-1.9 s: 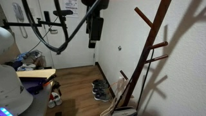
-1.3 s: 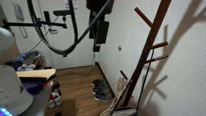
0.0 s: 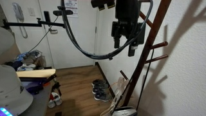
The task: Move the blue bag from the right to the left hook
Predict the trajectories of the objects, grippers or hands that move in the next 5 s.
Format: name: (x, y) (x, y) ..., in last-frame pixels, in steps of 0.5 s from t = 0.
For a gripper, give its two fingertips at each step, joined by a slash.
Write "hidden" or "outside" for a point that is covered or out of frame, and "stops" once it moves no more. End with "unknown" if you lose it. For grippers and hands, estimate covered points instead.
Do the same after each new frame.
gripper: (130, 56)/(117, 49) (143, 58)/(132, 50) (146, 63)/(135, 56) (147, 65)/(136, 58) (147, 64)/(137, 58) (145, 65)/(139, 61) (141, 65)/(140, 65) (142, 66)/(141, 65) (146, 65)/(143, 64) (149, 66)/(140, 62) (147, 67)/(135, 61)

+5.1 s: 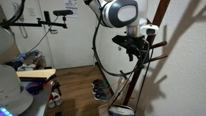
blue and white shoulder bag: (123, 108) (126, 109) (128, 109) (126, 109) (127, 108) (128, 107) (122, 102) (124, 103) (122, 110) (114, 106) (102, 96)
gripper: (142, 68)/(132, 61) (140, 67)/(130, 61) (149, 64)/(137, 60) (152, 65)/(143, 62) (151, 66)/(148, 65) (145, 62)/(145, 62) (144, 49)/(143, 49) (148, 47)/(148, 47) (150, 46)/(150, 46) (129, 54)/(129, 54) (108, 53)/(108, 53)

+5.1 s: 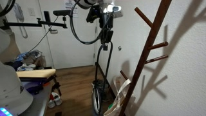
blue and white shoulder bag: (98, 93) (94, 96) (86, 98) (94, 89) (107, 88) (102, 86) (106, 85) (114, 85) (112, 94) (112, 91) (113, 91)
gripper: (106, 50)/(105, 50) (102, 35)/(102, 35) (100, 20)/(100, 20) (108, 21)/(107, 21) (120, 17)/(119, 17) (125, 11)/(124, 11) outside outside (152, 12)/(151, 13) (137, 25)/(133, 27) (131, 17)/(118, 23)

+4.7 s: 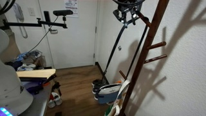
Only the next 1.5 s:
blue and white shoulder bag: (112, 89) (114, 92) stops
gripper: (134, 24)/(127, 27) (129, 16)/(113, 22) (111, 23)/(96, 23) (111, 29)/(98, 30)

